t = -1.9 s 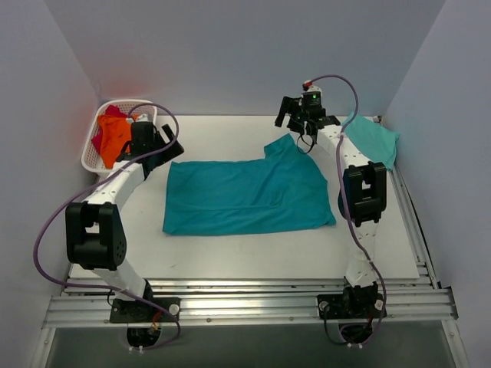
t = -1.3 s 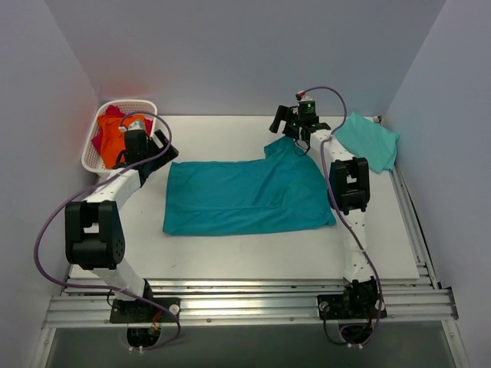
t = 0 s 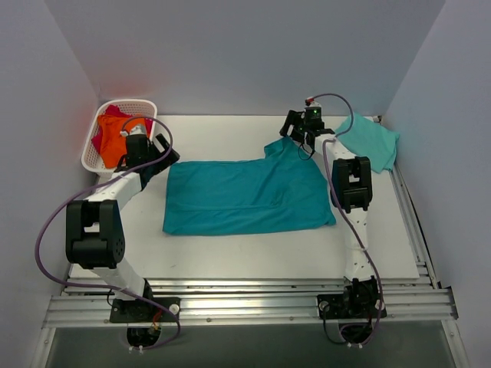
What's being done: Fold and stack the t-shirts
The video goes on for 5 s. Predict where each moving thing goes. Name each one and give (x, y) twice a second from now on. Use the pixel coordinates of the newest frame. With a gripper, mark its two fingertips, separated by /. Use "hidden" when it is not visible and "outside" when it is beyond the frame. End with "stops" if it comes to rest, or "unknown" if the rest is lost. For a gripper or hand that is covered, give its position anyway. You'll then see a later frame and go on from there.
dark teal t-shirt: (252, 195) (252, 195) (252, 195) (252, 195) (252, 195) (252, 195) (251, 194) (251, 189) (252, 192) (249, 200) (242, 204)
robot's left gripper: (160, 167)/(178, 155) (161, 169)/(179, 157) (166, 172)/(183, 159) (168, 163)/(184, 150) (173, 164)/(188, 153) (180, 163)/(180, 163) (178, 161)/(178, 161) (172, 150)/(172, 150) (168, 161)/(168, 161) (163, 182)/(163, 182) (147, 201)/(165, 186)
robot's right gripper: (280, 133)/(296, 138) (284, 140)/(285, 140) (284, 140)/(285, 141) (285, 140)/(286, 140) (286, 140)/(287, 140) (287, 139)/(288, 140) (288, 141)/(289, 141) (291, 127)/(293, 127) (295, 137)/(297, 137) (300, 172)/(302, 172) (302, 194)/(324, 206)

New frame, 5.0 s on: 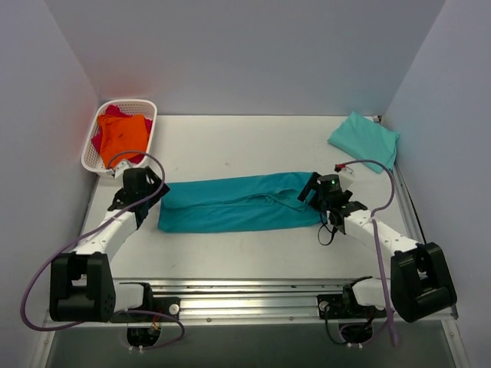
dark teal t-shirt: (242, 204) (242, 204) (242, 204) (240, 202) (231, 191) (221, 174) (220, 173) (220, 173) (223, 174) (237, 178) (255, 182)
robot's left gripper: (146, 201)/(164, 186) (135, 195)/(154, 178) (142, 197)/(160, 181) (142, 193)/(160, 177) (142, 191)/(160, 174) (142, 190)/(160, 174) (143, 189)/(161, 174) (143, 191)/(161, 175) (141, 191)/(160, 175) (141, 191)/(159, 175) (155, 196)/(175, 182)
robot's right gripper: (302, 194)/(325, 206) (308, 196)/(328, 209) (296, 211)/(315, 224) (299, 214)/(316, 226) (299, 195)/(300, 196) (264, 136)/(281, 146) (259, 146)/(284, 157) (207, 224)/(232, 226) (201, 224)/(207, 224) (253, 226)/(254, 226) (278, 212)/(303, 224)

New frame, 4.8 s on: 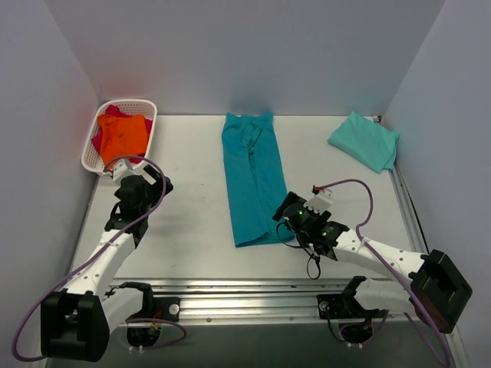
dark teal t-shirt: (255, 182) (255, 182) (255, 182) (255, 182) (255, 182) (255, 182) (255, 183) (253, 186) (250, 177) (248, 173) (246, 168)
robot's left gripper: (149, 194)/(168, 179) (197, 220)/(218, 212) (225, 233)/(245, 227) (236, 236)/(255, 231) (232, 244)/(251, 238) (246, 244)/(260, 239) (246, 246)/(246, 246) (243, 249)/(243, 249) (233, 223)/(233, 223) (225, 201)/(225, 201) (226, 169)/(226, 169)
robot's right gripper: (278, 210)/(302, 223) (282, 220)/(305, 231) (281, 231)/(301, 239) (282, 231)/(300, 238) (282, 231)/(299, 238) (288, 234)/(293, 236) (291, 235)/(292, 236) (292, 235)/(293, 236) (282, 215)/(284, 215) (274, 190)/(276, 191) (270, 169)/(272, 169)

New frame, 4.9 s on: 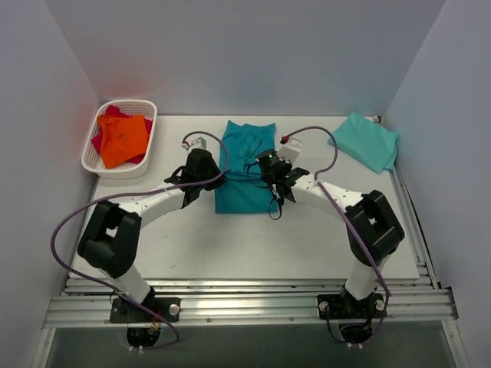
dark teal t-shirt: (246, 169) (245, 161) (245, 161) (245, 161) (245, 161) (245, 161) (247, 160) (247, 160) (236, 175) (234, 186) (233, 182)
robot's left gripper: (225, 177)/(225, 177) (220, 158)/(235, 150) (186, 149)/(205, 140) (195, 197)/(212, 186) (207, 189)/(222, 179) (212, 205)/(228, 195) (215, 196)/(229, 185) (214, 194)/(214, 194) (213, 214)/(213, 214) (200, 212)/(200, 212) (194, 186)/(194, 186)
robot's right gripper: (271, 172)/(272, 173) (265, 159)/(287, 169) (273, 158)/(297, 171) (257, 196)/(279, 205) (262, 201)/(264, 201) (264, 200)/(266, 200) (264, 199)/(266, 200) (264, 199)/(265, 200) (260, 208)/(261, 209) (259, 206)/(261, 206) (255, 190)/(257, 191)

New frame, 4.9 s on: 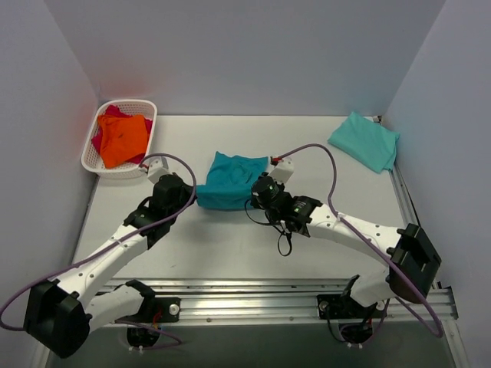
dark teal t-shirt: (232, 182) (238, 177) (240, 161) (241, 157) (241, 157) (241, 157) (237, 157) (246, 147) (294, 132) (341, 128) (348, 146)
robot's left gripper: (193, 188)/(193, 188) (205, 170)/(205, 170) (201, 131)/(217, 120) (178, 128)/(196, 117) (177, 135)/(195, 125) (177, 137)/(195, 127) stops
robot's right gripper: (254, 191)/(255, 191) (265, 179)/(267, 180) (259, 126)/(281, 137) (268, 128)/(293, 141) (270, 166)/(292, 177) (259, 151)/(278, 163) (259, 162)/(260, 163) (265, 145)/(266, 146) (311, 114)/(312, 115) (359, 108)/(361, 110) (375, 157)/(376, 158)

